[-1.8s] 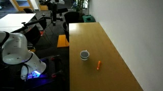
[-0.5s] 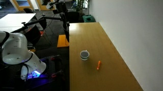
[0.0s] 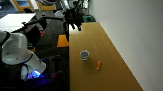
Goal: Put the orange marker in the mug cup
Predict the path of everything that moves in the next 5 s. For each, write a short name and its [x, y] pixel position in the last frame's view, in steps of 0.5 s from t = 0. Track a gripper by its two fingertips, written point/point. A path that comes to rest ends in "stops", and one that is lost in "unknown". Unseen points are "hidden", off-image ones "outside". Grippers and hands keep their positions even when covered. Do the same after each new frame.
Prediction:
gripper: [80, 30]/[75, 29] [88, 36]/[80, 35] [90, 40]/[81, 39] [92, 42]/[84, 41] [96, 49]/[87, 48] [97, 53]/[88, 53] [96, 55]/[89, 54] [98, 58]/[90, 57] [98, 59]/[90, 58] [101, 61]/[94, 60] [102, 63]/[95, 62]

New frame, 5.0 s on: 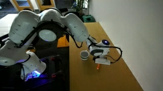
orange marker: [99, 65] [99, 65] [99, 65] [99, 65] [99, 65] [99, 65] [99, 65] [101, 64] [102, 61] [100, 58] [96, 55]
gripper: [102, 63]/[95, 62] [102, 64]/[95, 63] [102, 64]/[95, 63] [102, 65]/[95, 64] [101, 65]/[96, 64] [100, 65]/[97, 65] [100, 65]/[98, 65] [102, 64]/[101, 64] [103, 60]/[102, 60] [100, 57]/[99, 57] [96, 54]/[94, 54]

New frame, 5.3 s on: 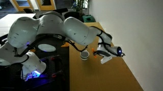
orange marker: [94, 53] [92, 53] [89, 52] [87, 52] [85, 52] [83, 50] [82, 50] [83, 51] [83, 52] [83, 54] [83, 54]
gripper: [94, 53]/[93, 53] [92, 52]/[91, 53] [89, 49]/[88, 50] [87, 50]/[86, 51] [85, 51]/[85, 52] [83, 50]/[82, 51] [82, 50]/[81, 50] [83, 50]/[82, 51] [83, 51]/[82, 52] [85, 49]/[83, 53] [87, 47]/[84, 51]

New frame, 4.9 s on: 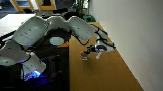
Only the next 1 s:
gripper: [87, 48]/[84, 52] [87, 46]/[83, 50] [83, 44]/[79, 48]

